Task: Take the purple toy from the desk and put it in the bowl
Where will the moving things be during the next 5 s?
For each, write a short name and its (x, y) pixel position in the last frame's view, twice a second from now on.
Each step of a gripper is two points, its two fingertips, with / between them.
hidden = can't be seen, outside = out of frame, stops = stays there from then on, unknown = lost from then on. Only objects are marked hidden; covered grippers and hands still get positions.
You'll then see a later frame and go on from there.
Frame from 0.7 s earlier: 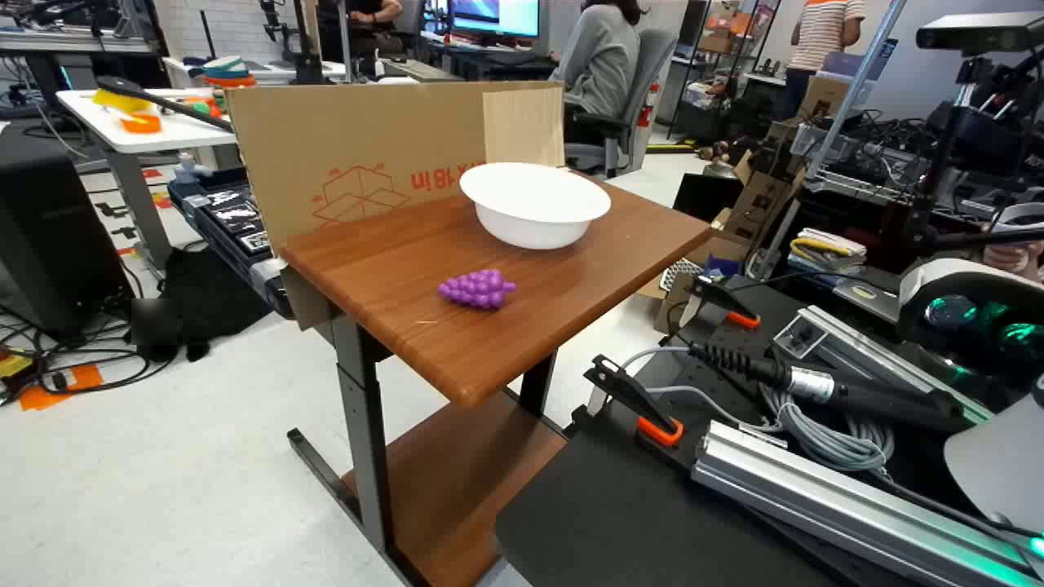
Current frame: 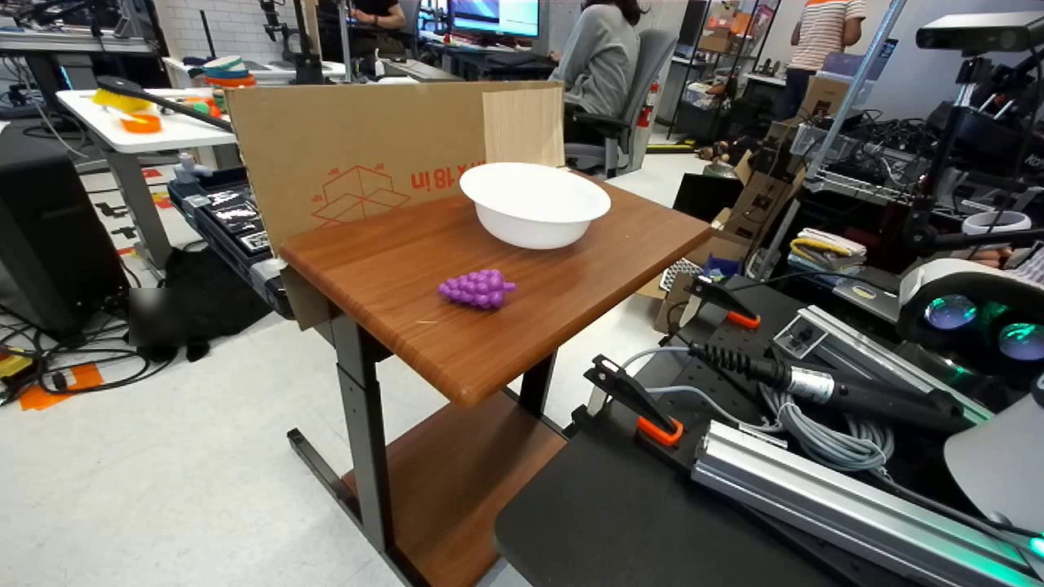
gripper: outside outside outside outside outside (591, 103)/(598, 110) (552, 159)/(546, 185) (515, 175)/(503, 208) (493, 181)/(480, 221) (489, 230)/(471, 274) (486, 256)/(462, 301)

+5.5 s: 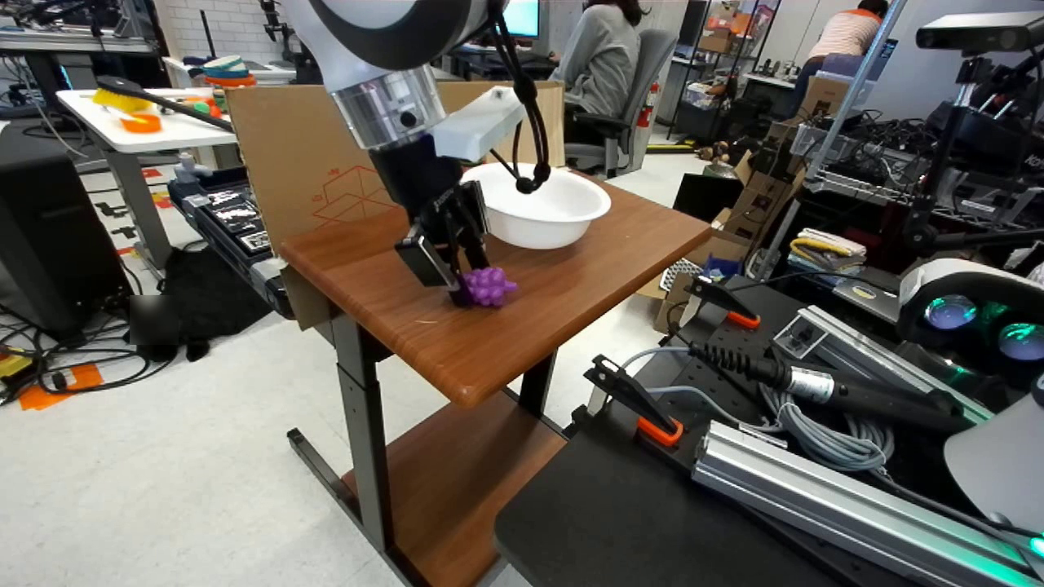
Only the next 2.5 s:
purple toy grapes: (481, 287) (486, 260) (509, 171) (562, 105) (559, 141) (533, 191)
gripper: (484, 272)/(467, 300) (483, 274)/(470, 292) (492, 142)/(476, 153) (569, 103)/(553, 107) (559, 144)/(542, 149) (548, 154)/(518, 163)

